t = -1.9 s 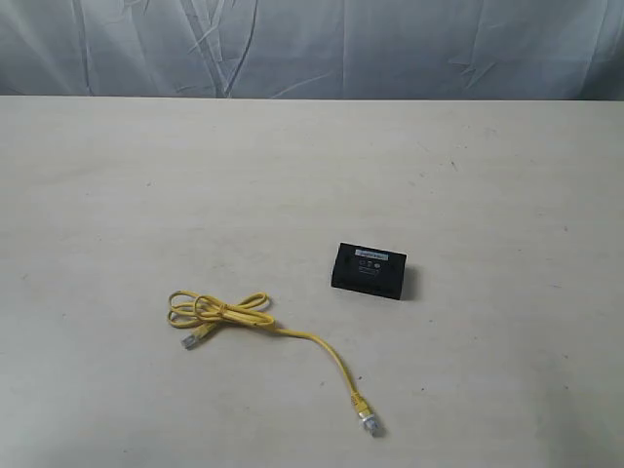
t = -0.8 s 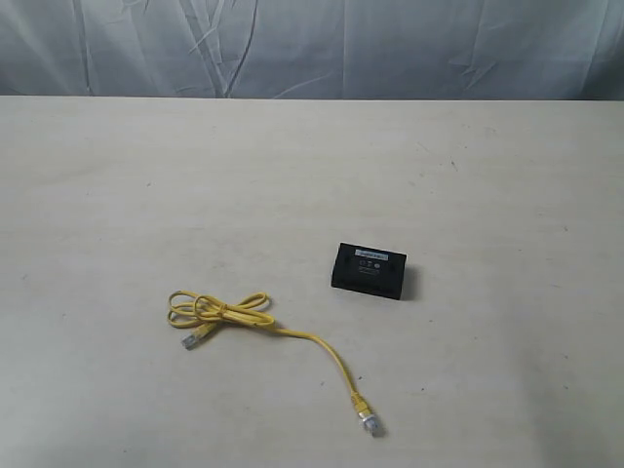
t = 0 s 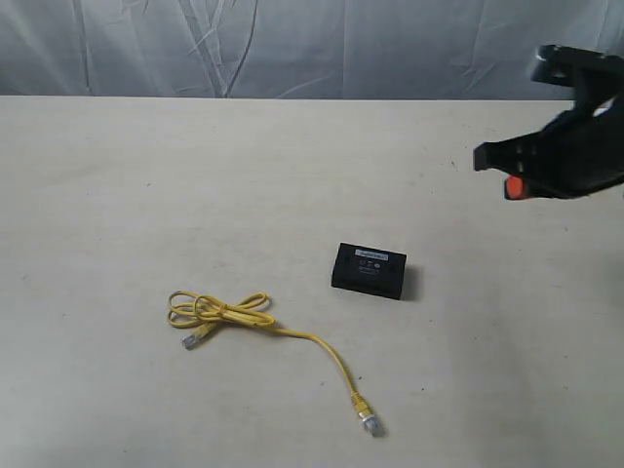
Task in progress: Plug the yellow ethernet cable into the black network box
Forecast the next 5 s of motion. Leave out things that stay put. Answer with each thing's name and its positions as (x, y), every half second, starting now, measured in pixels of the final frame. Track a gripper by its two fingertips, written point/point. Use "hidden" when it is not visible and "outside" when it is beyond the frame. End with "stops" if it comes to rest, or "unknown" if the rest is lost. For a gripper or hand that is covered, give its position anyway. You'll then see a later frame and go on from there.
black network box: (369, 271) (369, 271) (377, 273) (390, 275) stops
robot's left gripper: outside outside outside outside outside outside outside outside outside outside (100, 215)/(100, 216)
robot's right gripper: (511, 193)/(511, 193) (342, 241)/(342, 241) (330, 258)/(330, 258) (350, 252)/(350, 252) (365, 211)/(366, 211) (481, 225)/(481, 225) (479, 237)/(479, 237) (479, 237)/(479, 237) (479, 237)/(479, 237) (473, 236)/(473, 236) (466, 233)/(466, 233)

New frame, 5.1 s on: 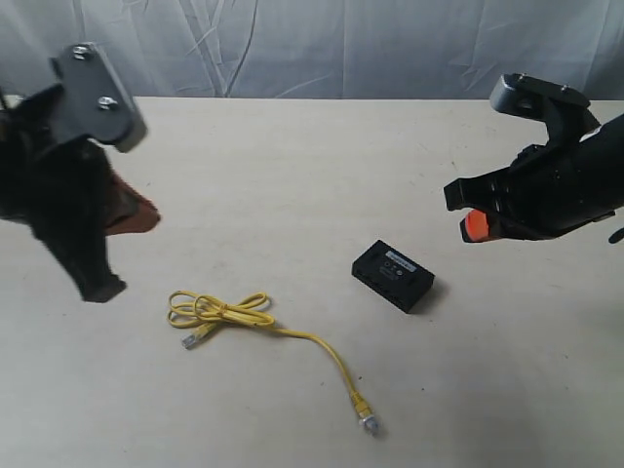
yellow ethernet cable: (252, 325) (252, 325) (252, 325) (252, 325) (252, 325) (251, 325) (239, 327) (181, 339) (171, 359) (190, 362) (211, 347)
robot's left gripper: (150, 222)/(151, 223) (283, 280)/(283, 280) (321, 285)/(321, 286) (345, 344)/(332, 360) (348, 358)/(331, 375) (356, 374)/(340, 391) (342, 377)/(333, 385) (301, 319)/(300, 322) (279, 289)/(279, 293) (290, 290)/(291, 293) (309, 281)/(309, 284)
robot's right gripper: (466, 233)/(466, 233) (483, 234)/(483, 234) (522, 226)/(522, 226) (522, 226)/(522, 226) (522, 226)/(522, 226) (522, 225)/(522, 225) (522, 225)/(522, 225) (512, 222)/(513, 222) (450, 234)/(450, 234) (421, 265)/(421, 265) (419, 245)/(419, 245)

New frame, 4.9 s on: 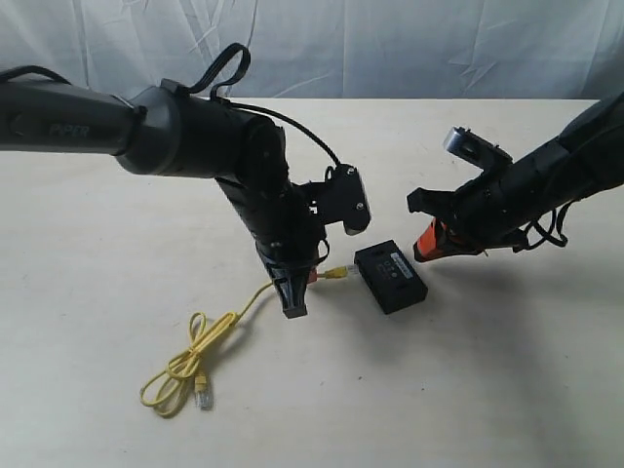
robot's left gripper: (305, 276)/(305, 279) (317, 279)/(317, 282) (314, 284)/(315, 287) (317, 279)/(317, 282) (314, 281)/(314, 283) (312, 273)/(312, 275) (301, 268)/(301, 271) (309, 280)/(309, 282) (323, 292)/(323, 295) (308, 277)/(308, 280) (312, 270)/(313, 273)
robot's right gripper: (419, 256)/(419, 256) (417, 254)/(417, 254) (414, 265)/(414, 265) (410, 269)/(410, 269) (410, 269)/(410, 269) (409, 270)/(409, 270) (409, 270)/(409, 270) (414, 257)/(415, 257) (406, 249)/(406, 249) stops

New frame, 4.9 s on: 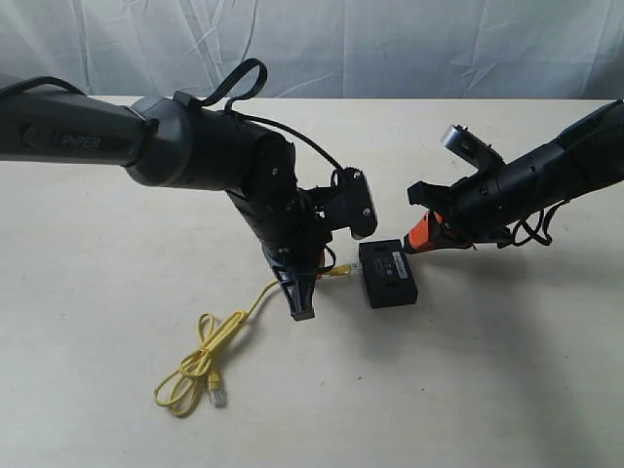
yellow ethernet cable: (219, 348) (220, 346) (216, 349) (215, 347) (214, 345) (214, 344) (214, 344) (216, 343) (212, 350) (211, 354) (210, 359)
robot's right gripper: (409, 245)/(409, 245) (400, 254)/(400, 254) (398, 254)/(398, 254) (398, 255)/(398, 255) (397, 255)/(397, 255) (397, 256)/(397, 256) (394, 256)/(394, 256) (397, 253)/(397, 253) (409, 247)/(409, 248) (402, 250)/(402, 251) (399, 252)/(399, 252)

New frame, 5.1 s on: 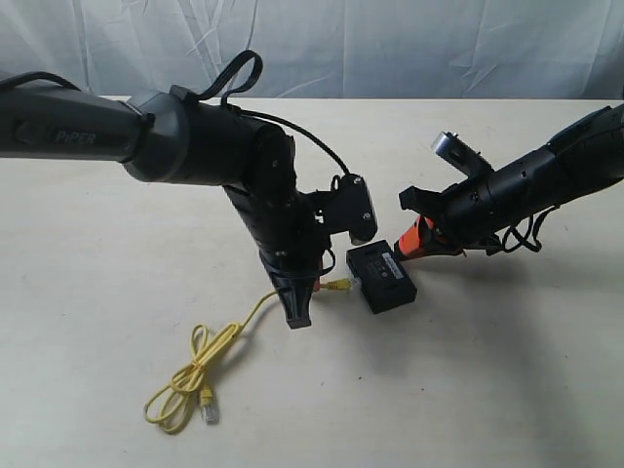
yellow ethernet cable: (210, 360) (212, 361) (215, 362) (217, 362) (218, 361) (218, 364) stops
robot's right gripper: (399, 252)/(399, 252) (400, 250)/(400, 250) (401, 249)/(402, 249) (411, 243)/(411, 243) (401, 247)/(401, 247) (401, 248)/(401, 248) (401, 248)/(401, 248) (402, 253)/(402, 253) stops

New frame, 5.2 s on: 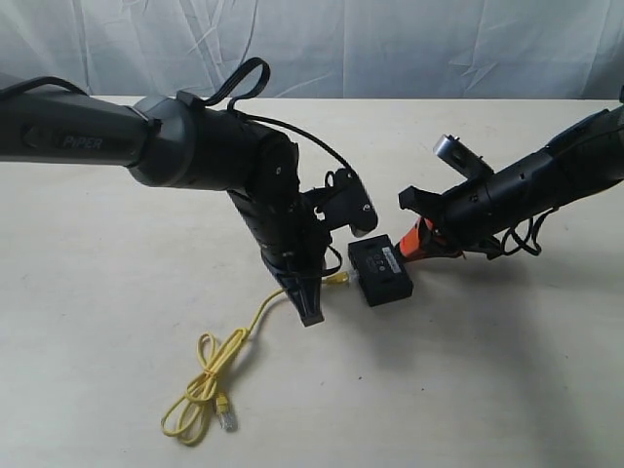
yellow ethernet cable: (221, 365) (221, 364) (220, 366) (223, 370) (229, 365) (230, 365) (230, 368) (232, 368) (233, 373) (237, 380) (242, 385)
robot's left gripper: (310, 282)/(311, 285) (310, 281)/(311, 284) (309, 280)/(310, 282) (310, 289)/(311, 292) (313, 283)/(314, 285) (314, 282)/(315, 284) (318, 286)/(319, 288) (319, 284)/(319, 286) (317, 287)/(318, 289) (327, 290)/(328, 292) (307, 296)/(308, 299)
robot's right gripper: (397, 254)/(397, 254) (397, 254)/(397, 254) (405, 251)/(405, 251) (405, 251)/(405, 251) (404, 251)/(404, 251) (404, 251)/(404, 251) (404, 251)/(404, 251) (404, 251)/(404, 251) (403, 252)/(403, 252) (404, 251)/(404, 251) (409, 240)/(409, 241)

